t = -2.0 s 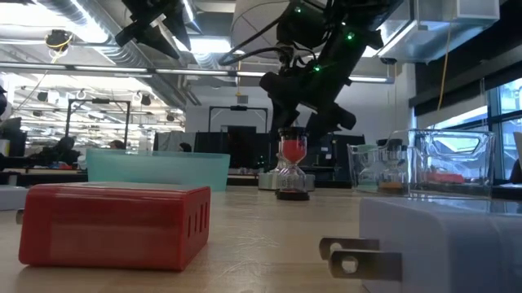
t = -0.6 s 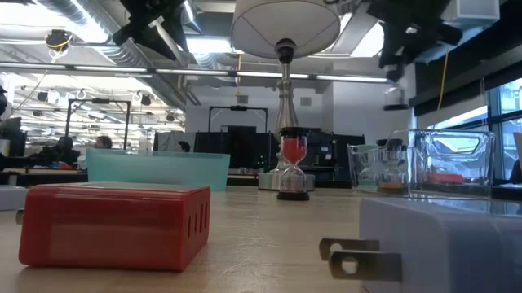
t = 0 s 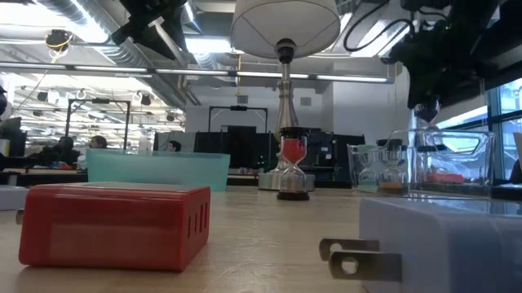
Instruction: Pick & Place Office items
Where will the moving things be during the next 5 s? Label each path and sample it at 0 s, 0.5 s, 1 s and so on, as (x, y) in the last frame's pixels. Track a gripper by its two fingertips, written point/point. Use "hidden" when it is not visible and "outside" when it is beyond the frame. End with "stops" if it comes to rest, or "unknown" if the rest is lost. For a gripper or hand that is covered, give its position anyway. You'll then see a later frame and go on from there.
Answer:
hourglass with dark sand: (427, 124) (428, 146) (427, 167) stops
hourglass with red sand: (293, 164) (293, 164) (293, 164) (293, 164) (293, 164) (293, 164) (293, 164) (293, 164) (293, 164) (293, 164) (307, 130)
robot's right gripper: (409, 108)/(427, 110) (405, 131)/(424, 134) (407, 148)/(427, 151) (405, 144)/(425, 146) (403, 142)/(426, 144) (395, 136)/(423, 137) (343, 52)/(355, 70) (314, 67)/(312, 83) (280, 109)/(278, 120) (276, 141)/(279, 145) (275, 146)/(283, 151)

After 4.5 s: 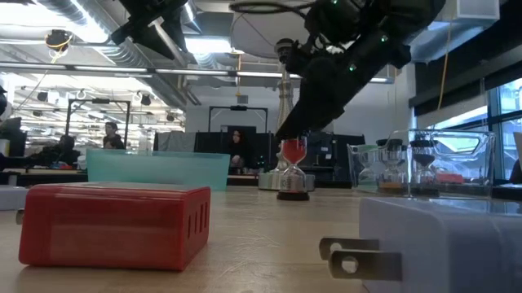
hourglass with red sand: (293, 164) (307, 130) (321, 96) (347, 97) (379, 121) (412, 145) (417, 155) (416, 161) (414, 166) stops
robot's left gripper: (175, 59)/(187, 53) (175, 59)/(187, 53) (175, 59)/(187, 53) (175, 59)/(187, 53) (174, 59)/(187, 53) (181, 74)/(194, 70) (184, 83)/(197, 80) (183, 79)/(196, 76) (183, 79)/(195, 77) (181, 61)/(192, 55) (183, 41)/(188, 28)
robot's right gripper: (276, 141)/(279, 145) (275, 146)/(283, 151) (285, 91)/(294, 102) (370, 73)/(380, 81) (397, 99)/(409, 101) (394, 132)/(408, 135) (392, 141)/(407, 145) (391, 146)/(408, 150) (389, 146)/(411, 151) (378, 100)/(402, 109) (346, 35)/(366, 57)

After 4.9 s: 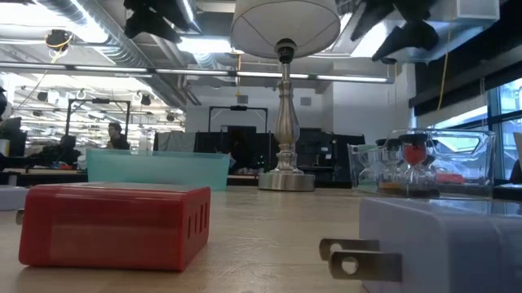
robot's left gripper: (181, 43)/(188, 33) (147, 10)/outside (70, 35)/(24, 6) (25, 110)/outside (24, 137)/outside (12, 165)/outside (28, 167)/outside (18, 157)/outside (24, 143)/outside (33, 152)/outside (41, 177)/outside
robot's right gripper: (350, 38)/(370, 59) (336, 57)/(357, 75) (336, 68)/(355, 87) (336, 66)/(356, 86) (332, 65)/(356, 84) (331, 65)/(355, 84) (331, 65)/(355, 83) (328, 64)/(354, 81) stops

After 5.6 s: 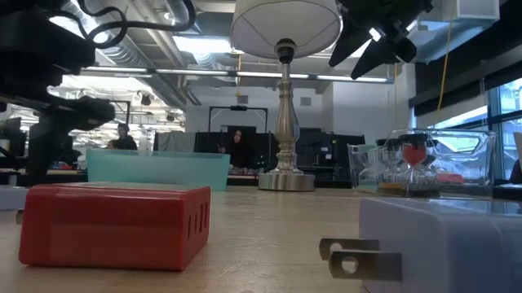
white power adapter: (10, 198) (10, 198) (10, 198) (90, 144) (170, 91) (157, 136) (147, 173) hidden hidden hidden hidden
robot's left gripper: (33, 187)/outside (32, 190)/outside (26, 207)/outside (55, 184)/(16, 186) (174, 89)/(171, 90) (157, 138)/(161, 139) (147, 165)/(152, 168) (145, 173)/(148, 176) (142, 167)/(147, 171) (181, 112)/(188, 111) (189, 54)/(199, 43)
robot's right gripper: (330, 66)/(351, 78) (330, 66)/(351, 78) (330, 66)/(351, 78) (330, 66)/(351, 78) (329, 65)/(352, 79) (327, 62)/(351, 77) (326, 61)/(351, 76) (326, 62)/(351, 78) (322, 77)/(349, 89) (313, 71)/(338, 92) (314, 38)/(323, 72)

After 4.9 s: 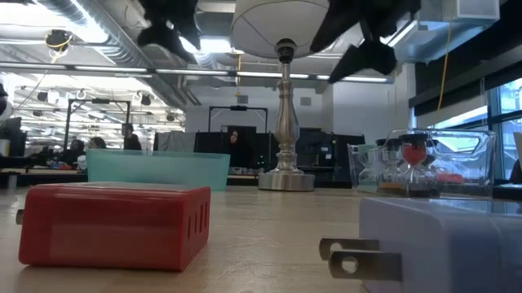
white two-prong wall charger: (445, 249) (445, 249) (445, 249) (445, 249) (445, 249) (445, 249) (444, 249) (439, 249) (424, 198) (439, 50) hidden
robot's left gripper: (190, 63)/(200, 54) (187, 38)/(199, 26) (186, 36)/(199, 24) (175, 44)/(185, 36) stops
robot's right gripper: (312, 51)/(328, 82) outside/(306, 50) outside/(296, 57) outside/(361, 77) outside/(381, 102) outside/(399, 168) outside/(402, 257) outside/(369, 264) (502, 286)/(391, 260) (440, 50)/(415, 62) outside/(519, 3)

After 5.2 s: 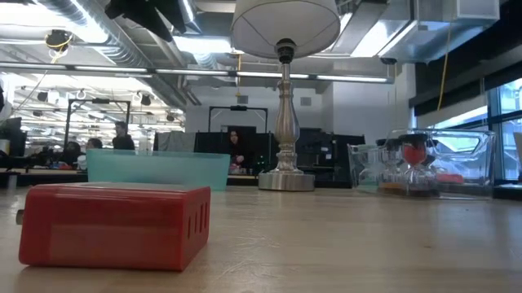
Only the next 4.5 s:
robot's left gripper: (172, 41)/(184, 34) (172, 40)/(185, 33) (172, 41)/(185, 33) (171, 42)/(185, 33) (145, 5)/outside (104, 52)/(73, 23) (118, 72)/(56, 8) (119, 64)/outside (163, 80)/(43, 12) (196, 165)/(96, 143)
robot's right gripper: outside outside outside outside (483, 33)/(467, 57) (382, 21)/(382, 58) (371, 42)/(376, 89) (388, 75)/(393, 119) (387, 74)/(394, 119) (399, 73)/(402, 121)

